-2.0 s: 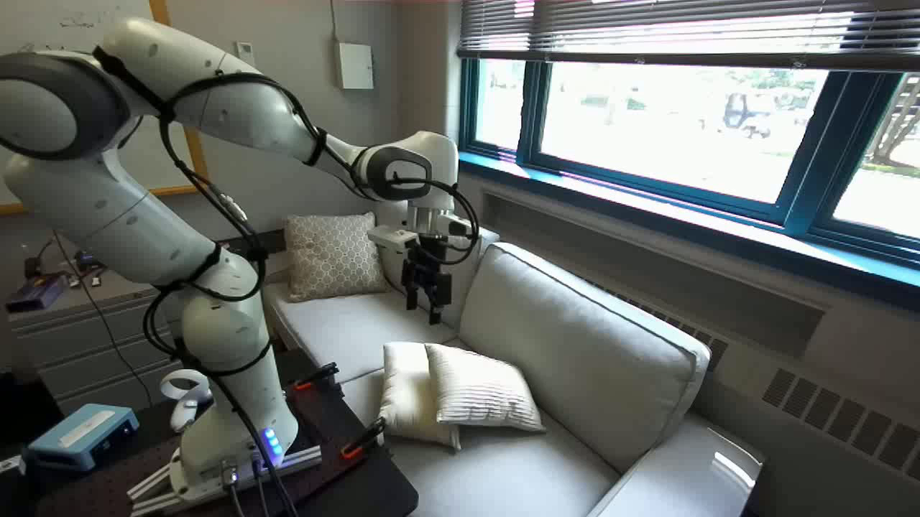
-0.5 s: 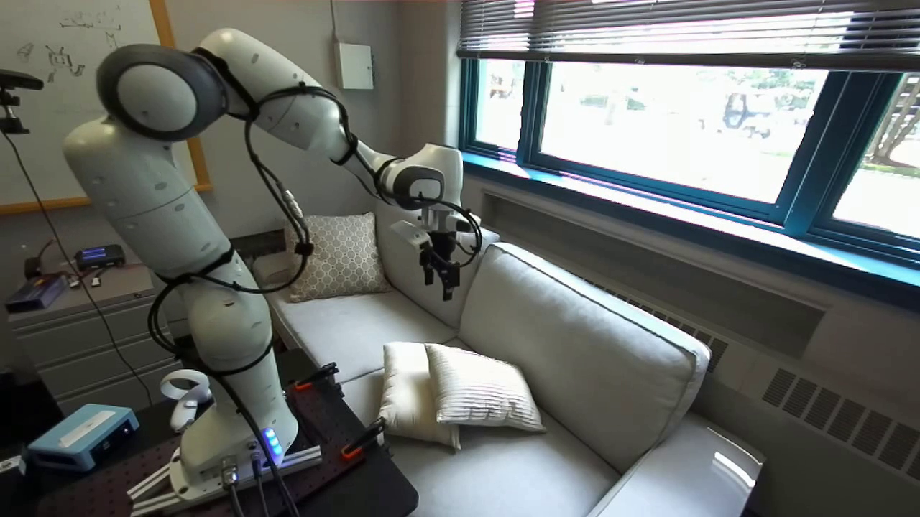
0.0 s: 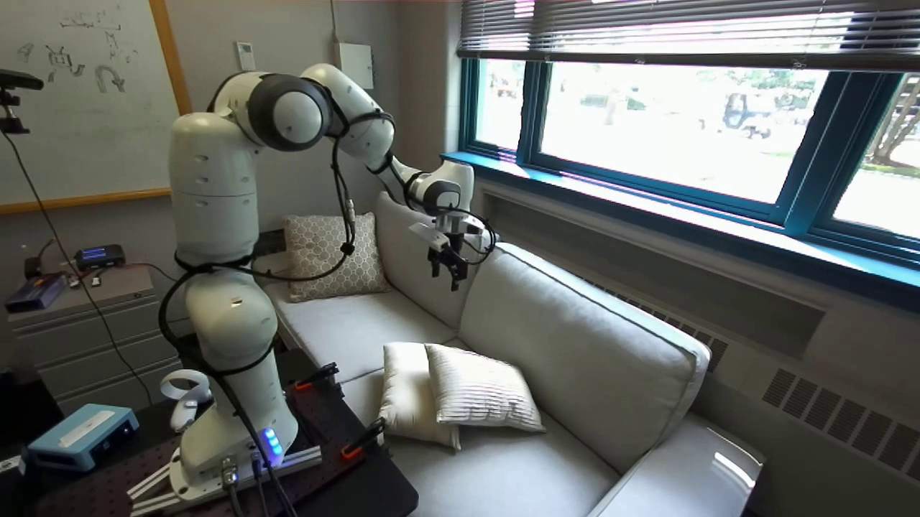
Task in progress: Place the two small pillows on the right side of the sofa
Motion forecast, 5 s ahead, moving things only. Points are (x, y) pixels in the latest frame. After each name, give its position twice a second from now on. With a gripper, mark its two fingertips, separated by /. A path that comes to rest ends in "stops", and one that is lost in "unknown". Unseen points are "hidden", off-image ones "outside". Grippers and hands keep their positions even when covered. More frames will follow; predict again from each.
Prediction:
gripper: (455, 290)/(437, 277) (456, 289)/(439, 277) (457, 305)/(443, 290) (450, 325)/(437, 310) (431, 346)/(419, 333) (430, 358)/(419, 347) (447, 349)/(435, 343) (456, 352)/(445, 347) (466, 365)/(457, 360) (450, 371)/(442, 366) (448, 377)/(445, 374)

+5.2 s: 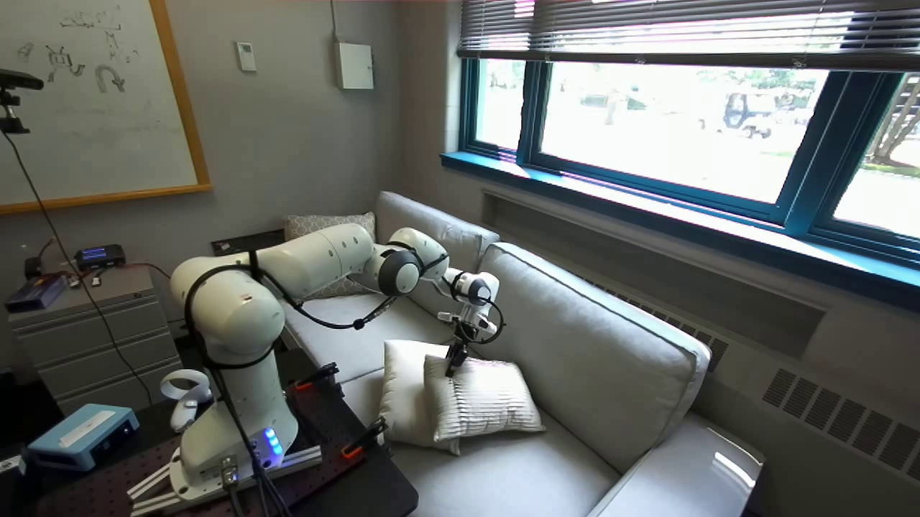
striped cream pillow: (480, 398) (492, 406) (505, 415) (521, 429) (549, 449) (546, 426) (537, 407) (523, 412) (520, 449) (534, 462) (548, 474)
gripper: (450, 376)/(448, 375) (474, 374)/(474, 373) (498, 398)/(499, 397) (517, 425)/(518, 424) (522, 430)/(523, 427) (522, 404)/(523, 402) (519, 384)/(520, 382) (507, 402)/(507, 399) (508, 449)/(508, 446) (518, 467)/(520, 455) (531, 466)/(537, 438)

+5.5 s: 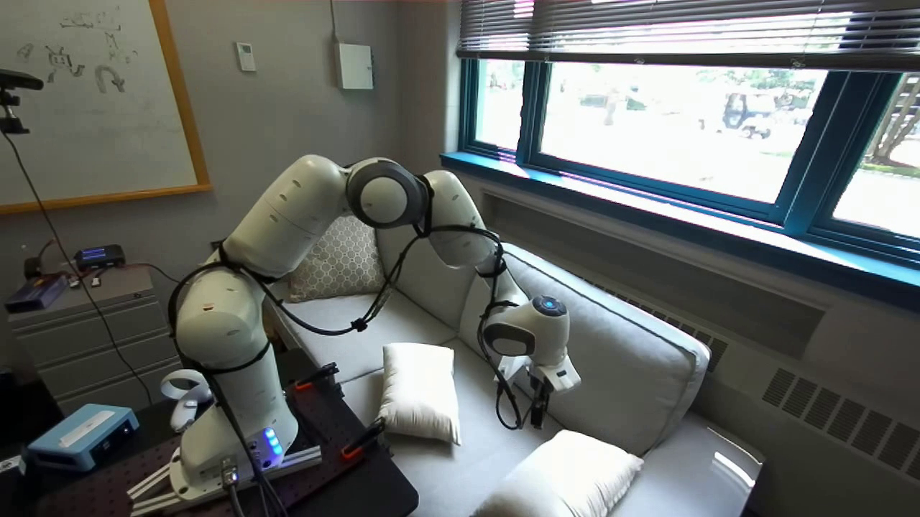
gripper: (540, 431)/(546, 402) (527, 388)/(530, 364) (479, 337)/(475, 318) (436, 316)/(427, 300) (435, 316)/(426, 302) (438, 323)/(427, 308) (403, 335)/(388, 322) (395, 341)/(379, 330) (403, 346)/(386, 338) (396, 362)/(379, 356) (428, 377)/(412, 375)

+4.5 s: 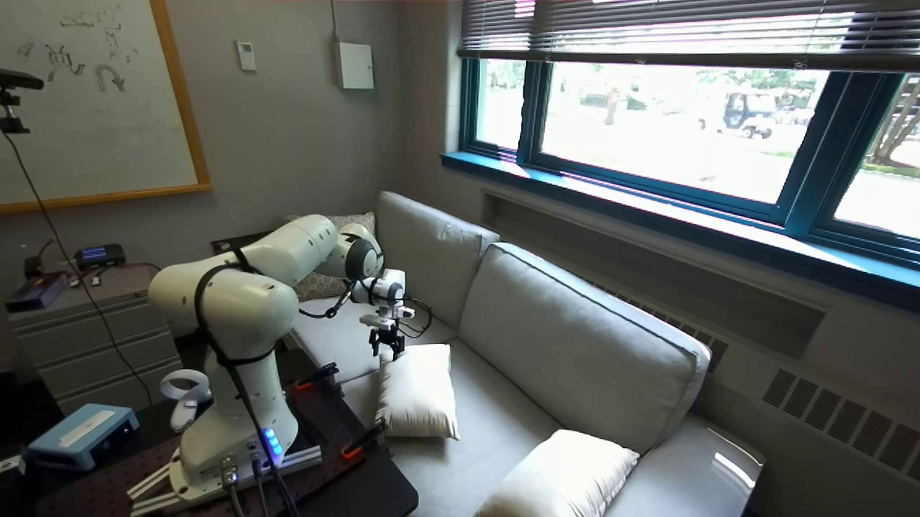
plain cream pillow: (417, 392) (427, 400) (438, 414) (450, 424) (461, 426) (471, 422) (482, 420) (484, 416) stops
gripper: (395, 361)/(378, 355) (427, 375)/(410, 374) (435, 390)/(428, 389) (446, 390)/(446, 390) (471, 388)/(471, 388) (489, 368)/(489, 368) (498, 357)/(498, 357) (502, 313)/(502, 313) (481, 295)/(479, 290) (482, 301)/(477, 289) (467, 320)/(460, 303)

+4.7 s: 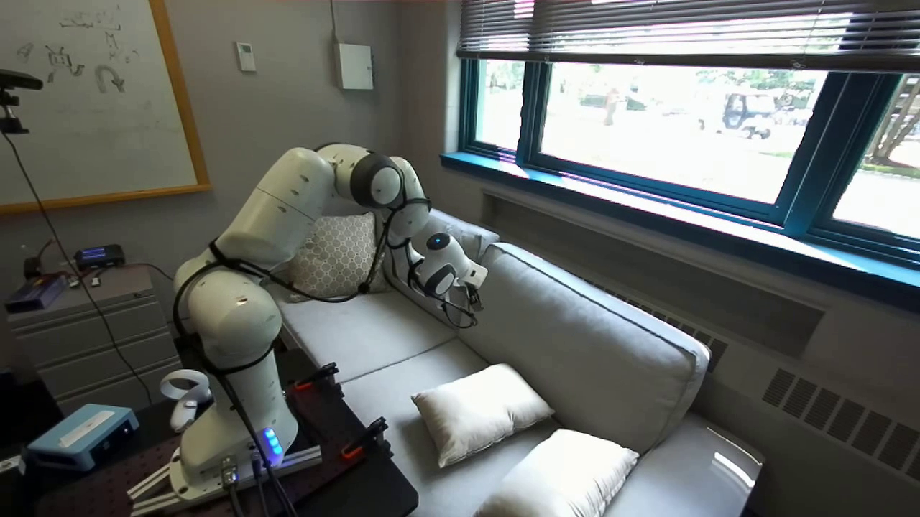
gripper: (481, 308)/(475, 292) (452, 331)/(446, 317) (446, 353)/(438, 346) (437, 356)/(427, 353) (437, 350)/(426, 347) (444, 373)/(433, 373) (437, 392)/(425, 394) (444, 399)/(432, 401) (461, 409)/(455, 411) (458, 416)/(458, 415) (452, 391)/(451, 390)

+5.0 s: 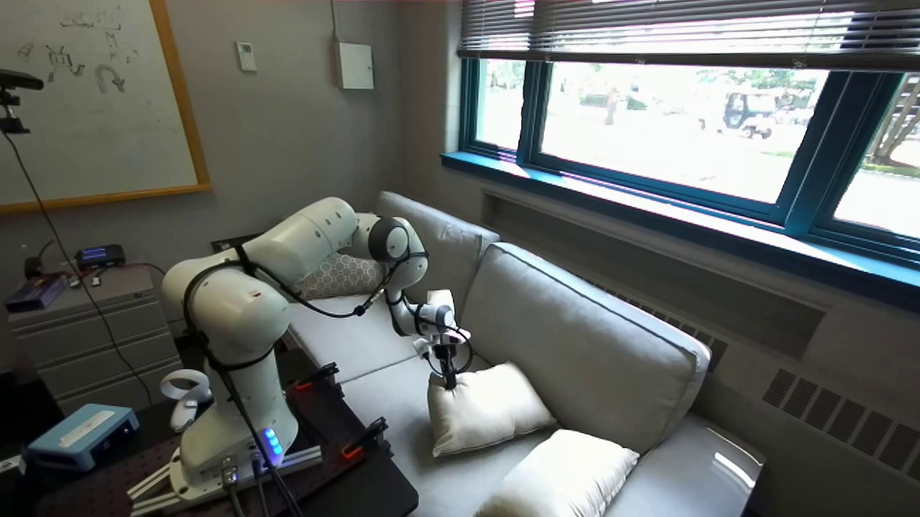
plain cream pillow: (487, 411) (496, 416) (511, 426) (520, 433) (526, 430) (521, 412) (523, 425) (523, 430) (523, 433) (524, 435) (518, 429)
gripper: (452, 391)/(451, 390) (466, 392)/(466, 390) (490, 429)/(491, 427) (510, 454)/(511, 452) (522, 448)/(523, 445) (507, 405)/(507, 403) (508, 434)/(509, 431) (512, 480)/(513, 477) (513, 473)/(514, 469) (514, 487)/(520, 466) (532, 480)/(540, 448)

